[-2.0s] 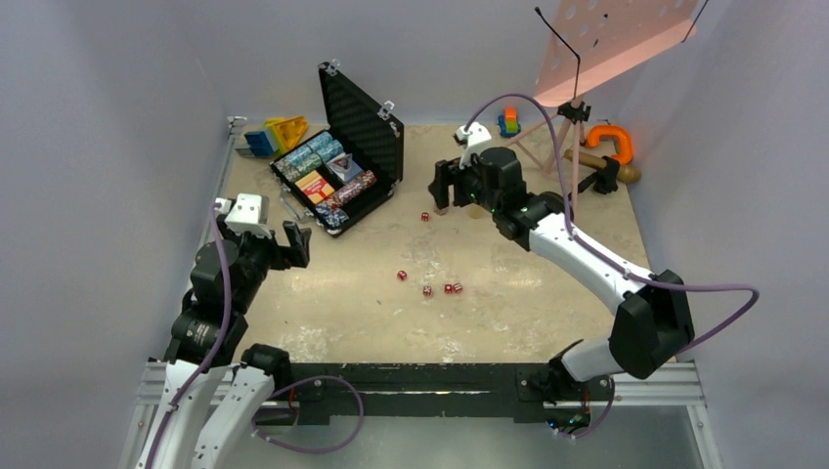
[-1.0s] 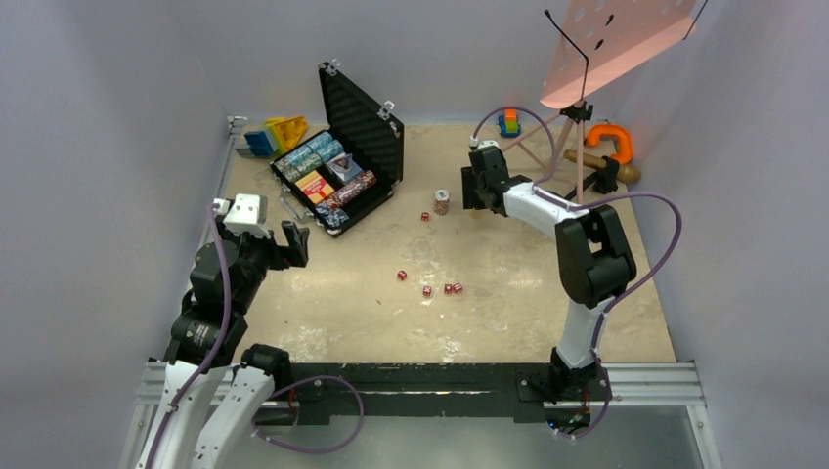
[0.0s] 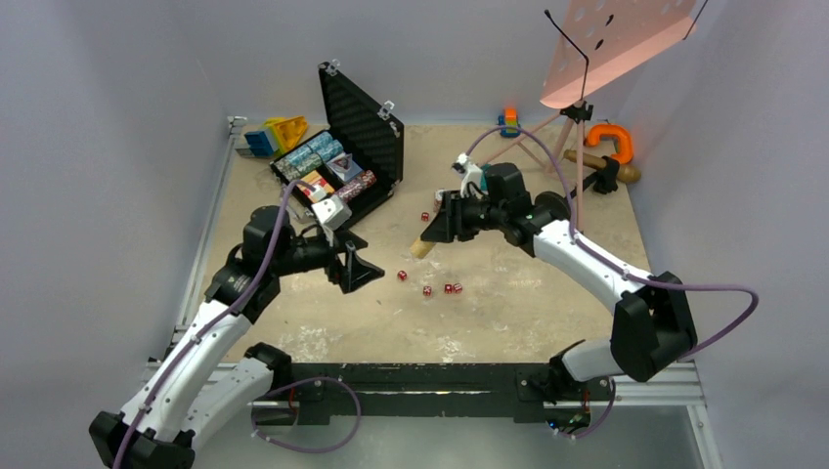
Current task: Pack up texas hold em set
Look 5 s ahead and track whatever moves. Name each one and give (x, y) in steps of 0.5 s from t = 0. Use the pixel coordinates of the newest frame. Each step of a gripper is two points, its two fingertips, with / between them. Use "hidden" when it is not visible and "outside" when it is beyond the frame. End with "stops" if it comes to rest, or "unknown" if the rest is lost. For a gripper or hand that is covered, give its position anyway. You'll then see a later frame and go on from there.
yellow poker chip stack: (424, 245) (399, 256) (393, 257) (390, 257) (374, 221) (365, 202) (361, 201) (359, 203) stops
robot's left gripper: (369, 245)/(384, 270) (386, 255)/(399, 277) (393, 259)/(400, 269) (390, 260)/(397, 270) (359, 221)/(370, 229) (355, 201)/(366, 208) (351, 204)/(362, 210) (346, 203)/(360, 212) (353, 192)/(363, 196) (364, 179)/(372, 183) (362, 190)/(368, 193)
robot's right gripper: (423, 236)/(432, 234) (395, 249)/(401, 248) (393, 252)/(399, 250) (393, 253)/(406, 247) (427, 232)/(442, 226) (432, 247)/(445, 238) (433, 253)/(447, 244) stops

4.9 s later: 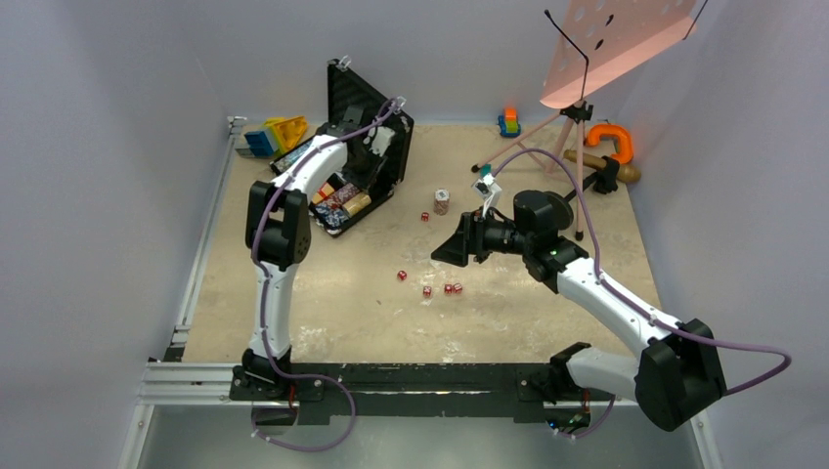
red poker chip stack: (442, 202) (442, 202) (442, 202) (442, 202) (442, 202) (442, 202) (442, 202) (442, 202) (442, 203) (430, 218) (394, 246)
robot's left gripper: (363, 188)/(370, 192) (360, 194)/(365, 197) (358, 194)/(362, 197) (347, 185)/(364, 194) (337, 192)/(358, 203) (308, 217)/(335, 229) (308, 229)/(337, 240) (307, 228)/(336, 240) (307, 228)/(335, 240) (326, 229)/(350, 241) (378, 233)/(392, 249)
robot's right gripper: (432, 254)/(445, 247) (432, 255)/(445, 247) (433, 255)/(446, 247) (437, 254)/(452, 247) (445, 249)/(465, 242) (448, 213)/(473, 209) (436, 207)/(460, 203) (435, 201)/(457, 197) (438, 200)/(452, 197) (431, 203)/(444, 200) (394, 242)/(401, 238)

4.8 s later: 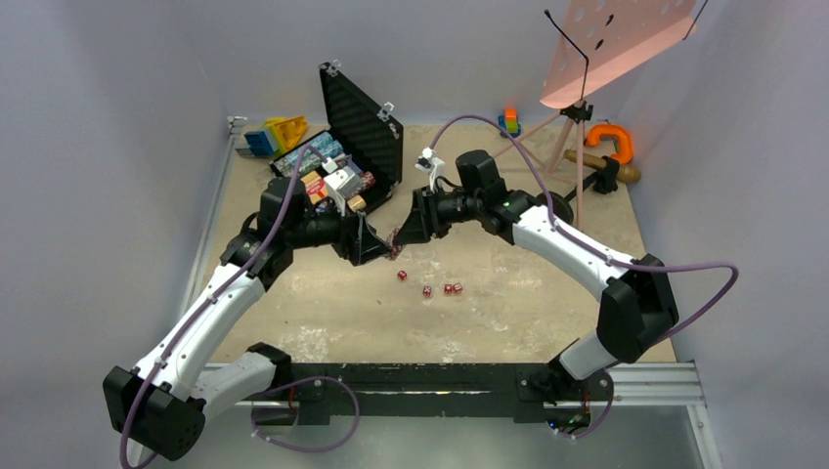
red poker chip stack: (395, 244) (393, 252) (392, 253) (392, 251) (391, 249) (382, 225) (378, 197) stops
robot's left gripper: (376, 232)/(391, 247) (379, 234)/(395, 251) (386, 244)/(399, 261) (386, 246)/(398, 261) (393, 253)/(399, 263) (368, 242)/(378, 250) (363, 199)/(374, 207) (366, 190)/(375, 199) (365, 184)/(374, 192) (363, 189)/(373, 197) (359, 187)/(376, 200)
robot's right gripper: (396, 239)/(403, 235) (393, 250)/(398, 245) (394, 251)/(399, 247) (394, 250)/(399, 245) (394, 250)/(400, 245) (417, 227)/(433, 214) (432, 241)/(449, 227) (435, 245)/(451, 230) stops

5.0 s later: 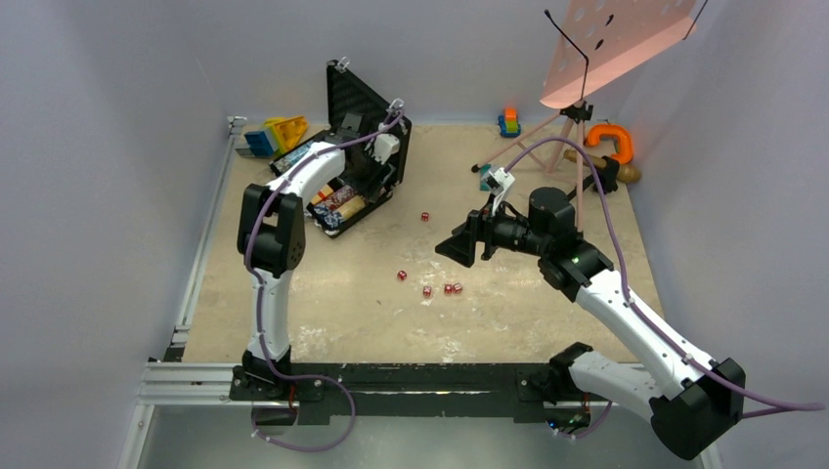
robot's left gripper: (360, 187)/(375, 199) (352, 180)/(373, 195) (334, 178)/(362, 192) (309, 202)/(345, 208) (352, 249)/(379, 255) (407, 227)/(432, 231) (417, 218)/(438, 220) (418, 219)/(430, 220) (420, 217)/(430, 218) (422, 217)/(427, 218) (413, 224)/(419, 225)
robot's right gripper: (436, 247)/(452, 231) (438, 244)/(455, 229) (445, 237)/(466, 225) (461, 231)/(487, 219) (474, 222)/(500, 213) (478, 220)/(505, 213) stops

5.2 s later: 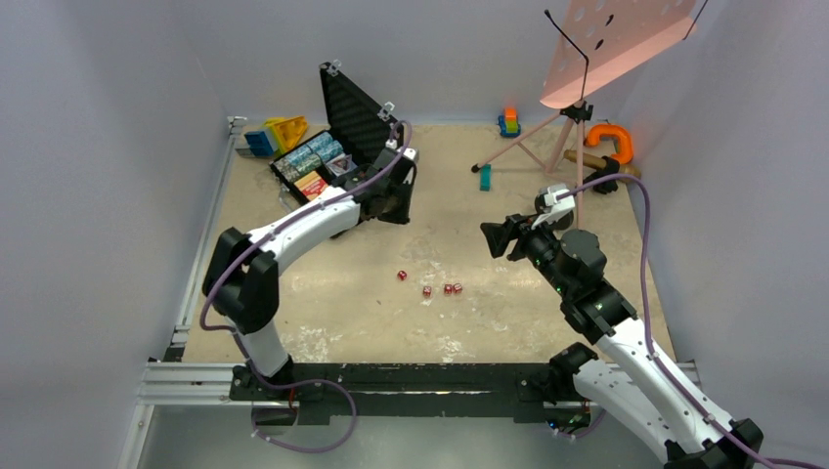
robot's left gripper: (400, 216)/(406, 217) (338, 182)/(344, 181) (320, 175)/(325, 172) (322, 175)/(327, 172) (322, 174)/(327, 171) (322, 174)/(326, 171) (320, 175)/(328, 169) (321, 175)/(325, 171) (320, 174)/(324, 171) stops

